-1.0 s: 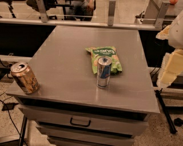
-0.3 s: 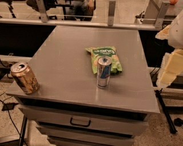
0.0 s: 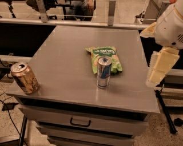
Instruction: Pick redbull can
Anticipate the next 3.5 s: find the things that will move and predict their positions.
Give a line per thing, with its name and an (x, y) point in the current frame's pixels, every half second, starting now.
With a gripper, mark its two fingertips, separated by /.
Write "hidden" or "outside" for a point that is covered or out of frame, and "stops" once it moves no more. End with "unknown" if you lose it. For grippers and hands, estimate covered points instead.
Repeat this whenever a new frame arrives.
blue and silver Red Bull can: (104, 72) (104, 72) (104, 72) (104, 72) (104, 72) (104, 72) (103, 71) (102, 69)
robot gripper: (141, 35)/(150, 85) (120, 35)/(133, 85) (102, 37)/(115, 84) (98, 39)/(108, 82) (97, 42)/(105, 80) (98, 48)/(103, 76) (97, 53)/(100, 70) (96, 52)/(99, 68)

